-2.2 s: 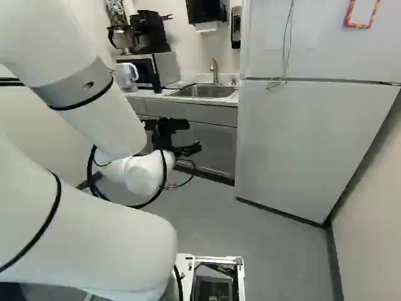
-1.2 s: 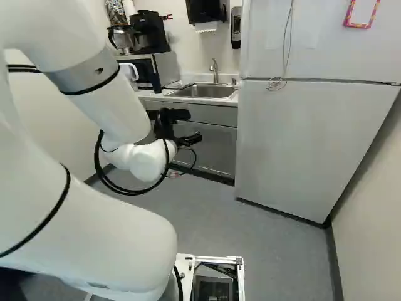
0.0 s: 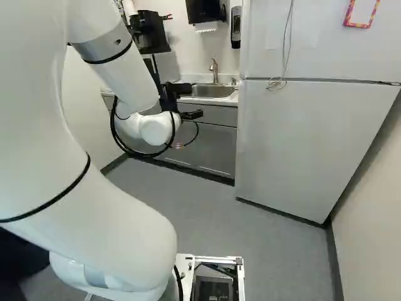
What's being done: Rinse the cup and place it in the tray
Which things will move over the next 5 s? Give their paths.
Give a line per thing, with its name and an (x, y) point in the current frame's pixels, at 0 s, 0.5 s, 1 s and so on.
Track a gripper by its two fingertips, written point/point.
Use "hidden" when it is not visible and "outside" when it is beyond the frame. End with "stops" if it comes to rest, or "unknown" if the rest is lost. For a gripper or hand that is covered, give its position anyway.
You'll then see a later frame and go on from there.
black robot gripper: (202, 114)/(200, 112) (203, 105)/(200, 103) (203, 97)/(200, 95) (203, 91)/(201, 89) (204, 86)/(201, 83) (204, 82)/(201, 80) (204, 78)/(201, 77) (203, 75)/(200, 73) (203, 69)/(200, 67) stops

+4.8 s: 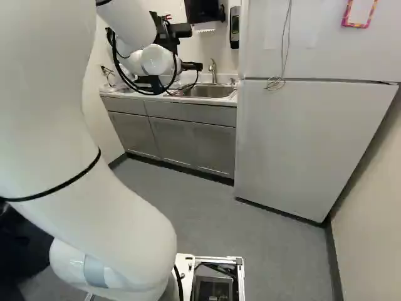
metal faucet handle: (213, 62) (210, 62) (209, 63) (208, 63) (210, 64) (215, 64) (221, 64) (223, 66) stops

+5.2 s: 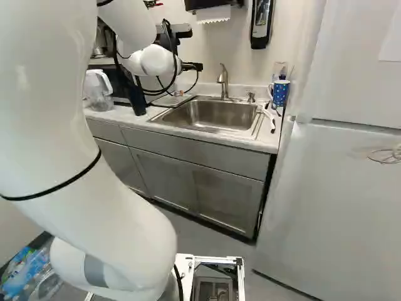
black robot gripper: (202, 66)/(200, 65) (202, 66)/(200, 65) (202, 66)/(200, 65) (202, 66)/(200, 65) (202, 66)/(200, 65) (203, 67)/(200, 65) (204, 68)/(201, 66) (206, 70)/(204, 67) (209, 71)/(207, 69) (213, 71)/(210, 69) (216, 71)/(214, 69)

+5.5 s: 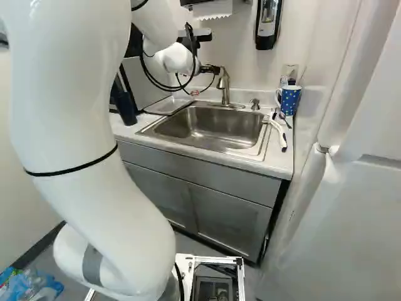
black robot gripper: (220, 71)/(217, 68) (224, 70)/(221, 68) (226, 69)/(223, 66) (227, 66)/(225, 64) (229, 63)/(226, 61) (228, 62)/(225, 60) (227, 61)/(224, 60) (221, 66)/(219, 64) (216, 70)/(213, 68) (211, 74)/(208, 71) (209, 85)/(206, 82)

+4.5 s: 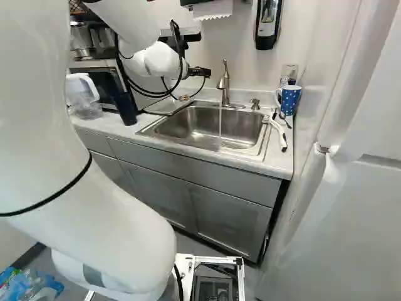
black robot gripper: (211, 74)/(208, 71) (209, 85)/(206, 82) (209, 94)/(207, 92) (211, 103)/(209, 101) (218, 108)/(215, 105) (226, 109)/(224, 106) (234, 110)/(232, 107) (236, 110)/(234, 108) (229, 110)/(226, 108) (217, 110)/(215, 108) (206, 109)/(203, 107)

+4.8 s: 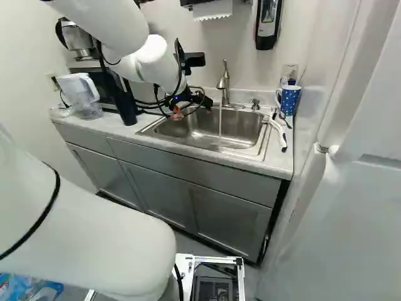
black robot gripper: (210, 110)/(207, 107) (200, 109)/(197, 106) (190, 108)/(188, 106) (180, 108)/(177, 105) (169, 108)/(166, 105) (159, 109)/(147, 101) (148, 110)/(127, 102) (146, 110)/(122, 103) (145, 109)/(119, 103) (144, 108)/(118, 103) (144, 106)/(118, 102)

